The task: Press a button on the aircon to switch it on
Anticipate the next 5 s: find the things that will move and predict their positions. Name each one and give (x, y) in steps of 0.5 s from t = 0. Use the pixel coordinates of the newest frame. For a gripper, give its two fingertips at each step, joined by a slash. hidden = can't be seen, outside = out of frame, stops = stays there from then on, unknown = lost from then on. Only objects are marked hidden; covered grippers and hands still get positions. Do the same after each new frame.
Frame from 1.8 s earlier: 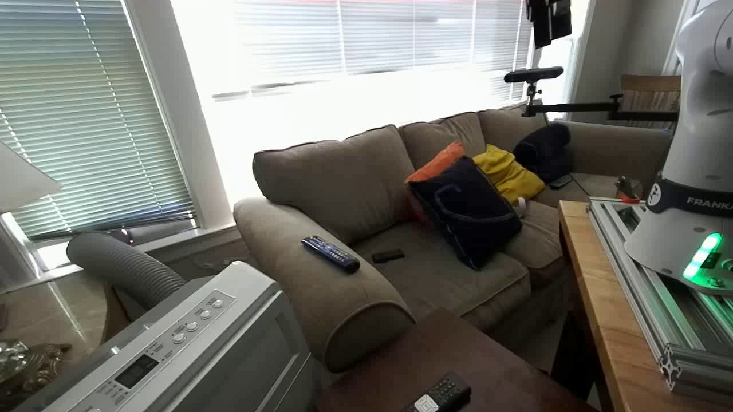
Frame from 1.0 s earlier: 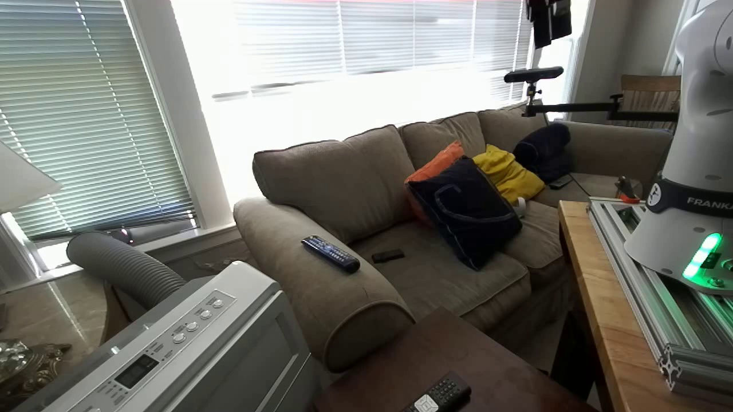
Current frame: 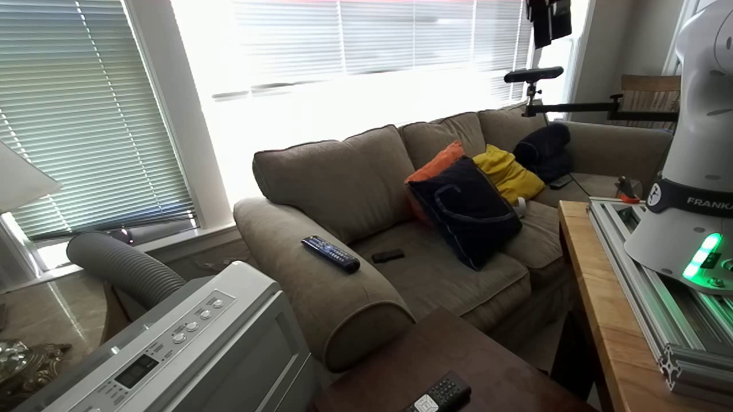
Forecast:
black robot gripper: (543, 45)/(562, 35) (543, 45)/(562, 35) (539, 46)/(558, 37) (487, 65)/(504, 58) (402, 84)/(421, 81) (337, 93)/(359, 92) (299, 95)/(321, 96) (252, 144)/(269, 142) (204, 200)/(214, 196) (156, 256)/(159, 249) outside

